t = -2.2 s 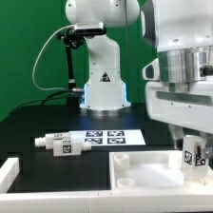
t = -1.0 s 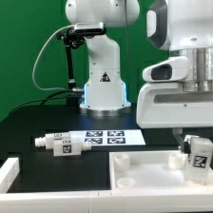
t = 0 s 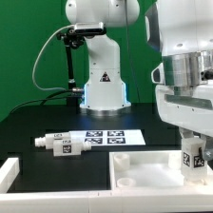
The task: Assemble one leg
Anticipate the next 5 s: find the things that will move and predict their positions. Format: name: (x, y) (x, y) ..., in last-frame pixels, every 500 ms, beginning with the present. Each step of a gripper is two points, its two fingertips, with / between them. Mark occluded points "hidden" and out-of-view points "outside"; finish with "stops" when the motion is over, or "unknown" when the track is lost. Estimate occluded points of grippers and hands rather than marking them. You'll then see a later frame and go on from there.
gripper: (194, 153)/(205, 157) (181, 153)/outside (176, 155)/outside (184, 153)/(210, 151) (187, 152)/(205, 152) (186, 151)/(201, 154) (187, 151)/(197, 155) (179, 151)/outside (179, 155)/outside (187, 155)/(208, 154) (189, 154)/(206, 156)

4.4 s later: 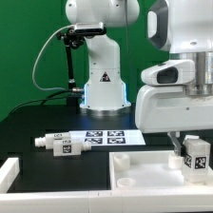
gripper: (183, 155)/(211, 153) (189, 154)/(206, 156) (193, 154)/(204, 159) (190, 153)/(207, 161) (180, 150)/outside (176, 155)/outside (184, 154)/(207, 154) (188, 153)/(203, 156) (195, 153)/(199, 158) (187, 153)/(207, 162) (181, 155)/outside

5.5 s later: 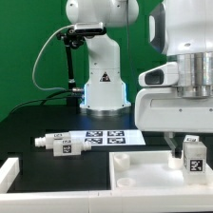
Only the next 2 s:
gripper: (180, 157)/outside (188, 156)/(204, 160) (195, 155)/(198, 161) (199, 153)/(198, 163) (206, 129)/(211, 139)

